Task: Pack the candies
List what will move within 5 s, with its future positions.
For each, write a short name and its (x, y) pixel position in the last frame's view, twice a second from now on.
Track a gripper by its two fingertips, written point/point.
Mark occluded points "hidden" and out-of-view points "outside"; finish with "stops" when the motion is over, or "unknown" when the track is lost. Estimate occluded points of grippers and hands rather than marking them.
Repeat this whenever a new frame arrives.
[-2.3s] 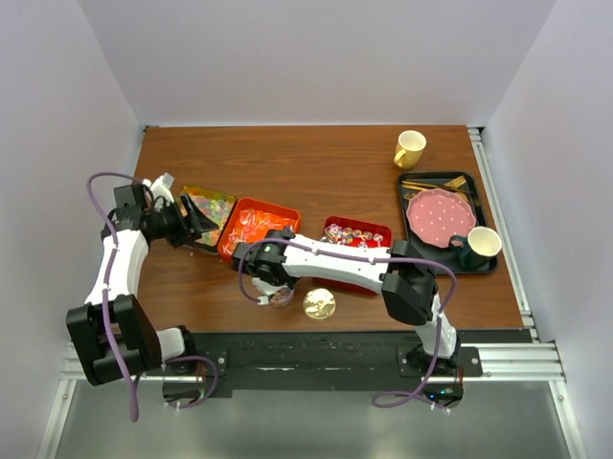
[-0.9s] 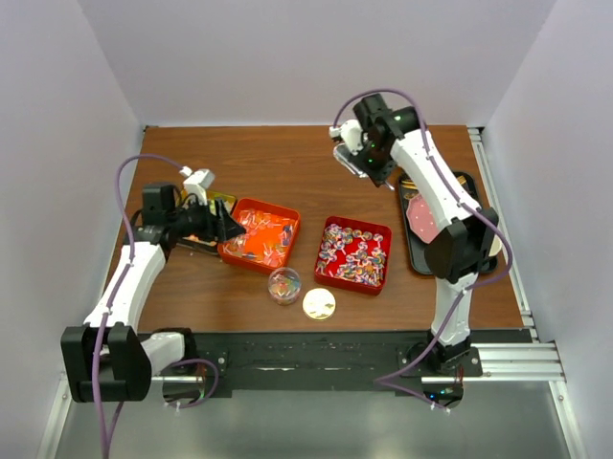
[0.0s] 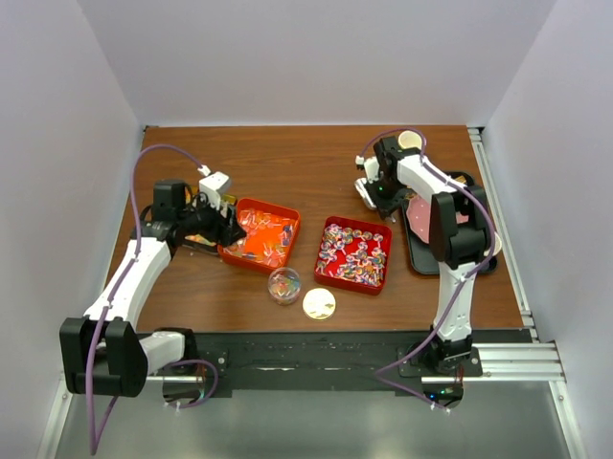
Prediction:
gold jar lid: (319, 304) (319, 304) (319, 304) (319, 304) (319, 304) (314, 297) (297, 280) (287, 282) stops
robot's left gripper: (228, 222)/(246, 234) (222, 227)/(246, 239) (214, 227)/(239, 239) (200, 225)/(227, 226) (198, 231)/(224, 228) (198, 236)/(223, 232) (200, 239)/(224, 234) (199, 237)/(223, 233) (199, 238)/(223, 233) (210, 231)/(234, 240) (252, 250)/(257, 280)
robot's right gripper: (382, 217)/(386, 215) (365, 212)/(382, 196) (332, 285)/(322, 252) (333, 321)/(313, 291) (327, 320)/(309, 291) (327, 320)/(313, 295) (298, 292)/(285, 262) (289, 292)/(278, 266) (291, 300)/(279, 274) (305, 276)/(301, 244) (318, 259)/(323, 227)

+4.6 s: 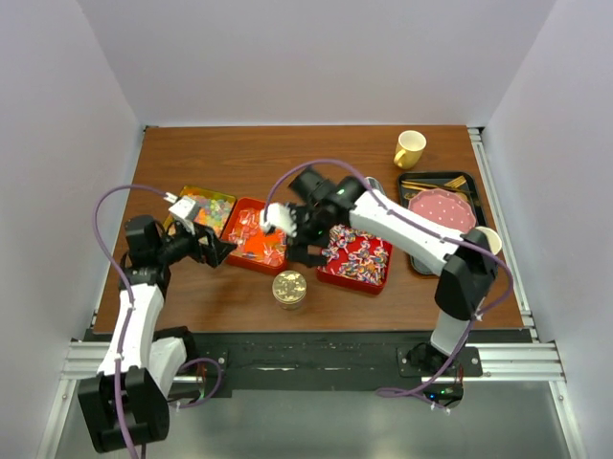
gold jar lid: (289, 286) (290, 286) (293, 283) (301, 281) (312, 284) (315, 285) (317, 283) (322, 280) stops
glass candy jar: (289, 291) (290, 290) (294, 288) (302, 285) (312, 287) (315, 290) (317, 287) (322, 284) stops
robot's left gripper: (212, 229)/(235, 244) (260, 256)/(264, 287) (276, 270)/(278, 299) (288, 266)/(286, 293) (304, 274)/(303, 301) (289, 285)/(304, 313) (301, 275)/(317, 302) (309, 279)/(322, 308) (313, 274)/(328, 302) stops
robot's right gripper: (307, 266)/(306, 234) (319, 257)/(325, 225) (321, 235)/(330, 204) (324, 232)/(334, 202) (331, 236)/(340, 206) (340, 237)/(348, 207) (349, 265)/(349, 235) (347, 280)/(341, 251) (334, 288)/(322, 259) (336, 293)/(324, 265) (351, 300)/(340, 270)

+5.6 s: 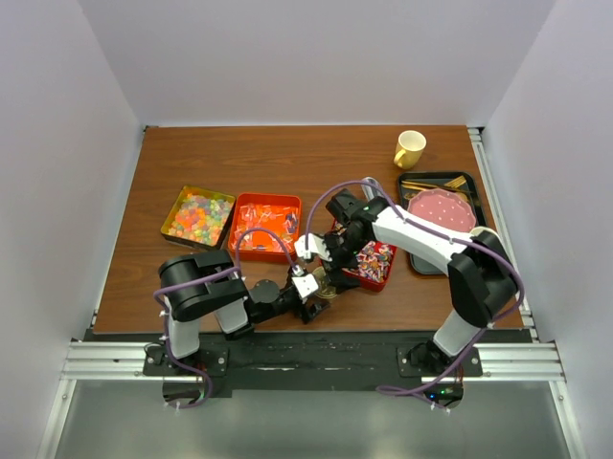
gold jar lid: (326, 281) (328, 282) (331, 284) (334, 282) (334, 283) (335, 284) (335, 284) (336, 283) (337, 284) stops
glass candy jar: (326, 285) (328, 287) (331, 288) (334, 286) (334, 287) (335, 288) (335, 288) (336, 288) (337, 288) stops
robot's left gripper: (318, 277)/(330, 302) (319, 278)/(331, 303) (321, 278)/(333, 303) (325, 279)/(337, 304) (326, 279)/(337, 304) (327, 280)/(338, 305) (328, 280)/(339, 305) stops
robot's right gripper: (336, 293)/(324, 264) (345, 299)/(330, 269) (366, 311)/(353, 281) (339, 295)/(327, 265) (343, 300)/(331, 270) (365, 319)/(355, 288) (347, 296)/(334, 265) (346, 297)/(328, 270) (345, 300)/(335, 273) (340, 299)/(344, 273) (342, 303)/(343, 274)

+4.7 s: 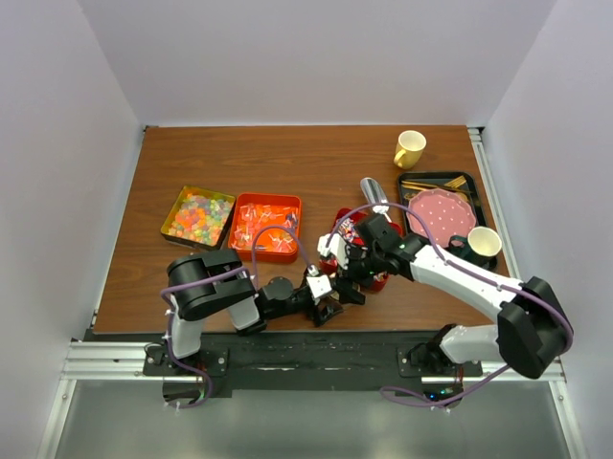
robot's right gripper: (340, 300)/(344, 273) (347, 308)/(349, 275) (361, 298)/(360, 263) (349, 298)/(336, 269) (351, 301)/(336, 273) (349, 299)/(337, 270) (363, 306)/(352, 276) (369, 298)/(360, 267) (356, 292)/(341, 264) (359, 295)/(340, 269) (369, 302)/(350, 275)

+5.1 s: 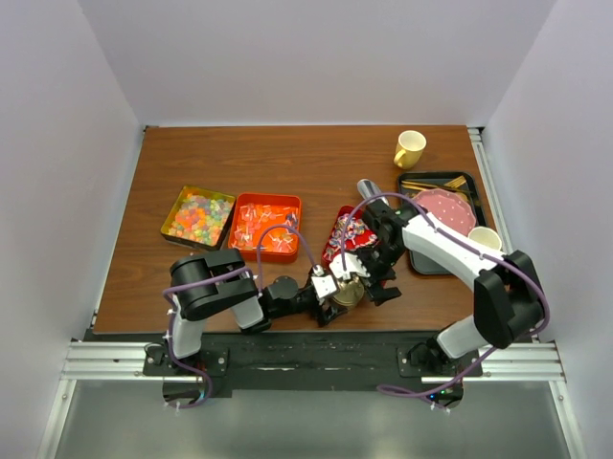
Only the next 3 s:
robot's left gripper: (336, 283)/(346, 308) (337, 282)/(347, 308) (337, 282)/(347, 308) (338, 282)/(348, 308) (338, 283)/(348, 309) (338, 283)/(348, 314) (308, 273)/(322, 302)
robot's right gripper: (375, 306)/(357, 278) (364, 293)/(350, 263) (353, 298)/(337, 272) (361, 302)/(345, 274) (365, 305)/(351, 276) (367, 308)/(356, 278) (350, 263)/(358, 232)

